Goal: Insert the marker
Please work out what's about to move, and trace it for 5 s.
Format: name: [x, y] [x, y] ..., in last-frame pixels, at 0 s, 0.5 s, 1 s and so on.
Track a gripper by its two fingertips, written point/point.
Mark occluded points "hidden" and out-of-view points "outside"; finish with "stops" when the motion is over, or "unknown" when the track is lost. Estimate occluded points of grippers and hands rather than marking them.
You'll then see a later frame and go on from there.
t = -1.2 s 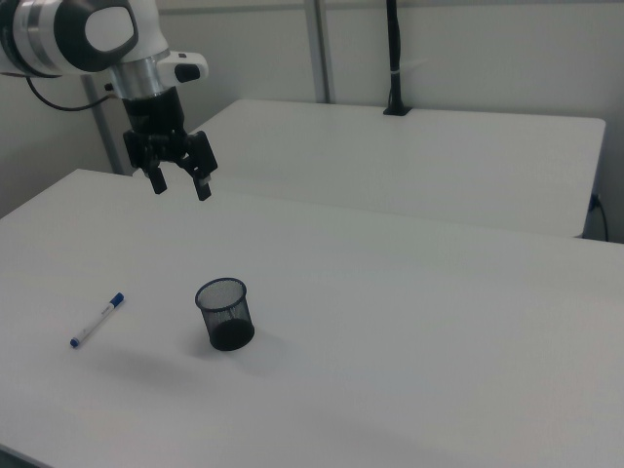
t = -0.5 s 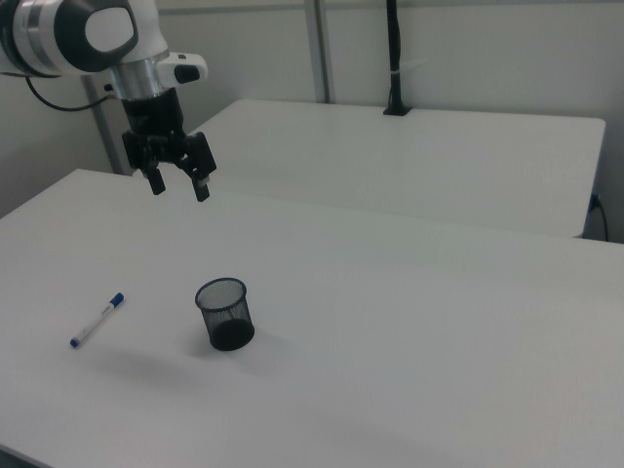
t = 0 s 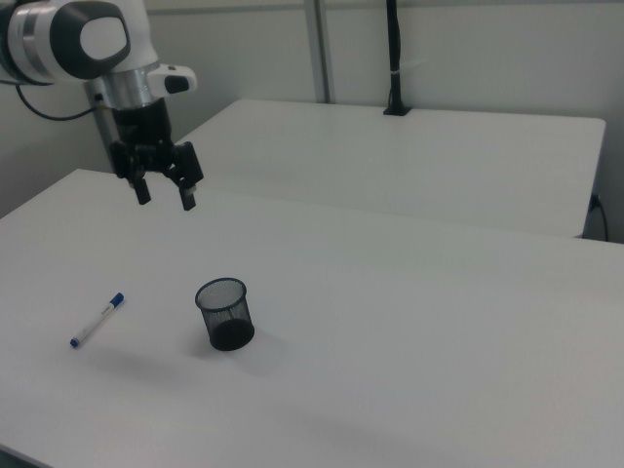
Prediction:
blue and white marker: [97, 320] [97, 320] [98, 320] [101, 321] [104, 322] [127, 291] [164, 266] [207, 261] [224, 273] [229, 294] [232, 302]
gripper: [192, 208]/[151, 202] [136, 231]/[92, 229] [116, 277]/[78, 272] [122, 299]/[92, 294] [124, 308]/[116, 306] [134, 289]/[128, 288] [197, 231]/[191, 230] [239, 228]/[232, 226] [246, 245]/[240, 243] [254, 257]/[234, 251] [245, 226]/[211, 218]

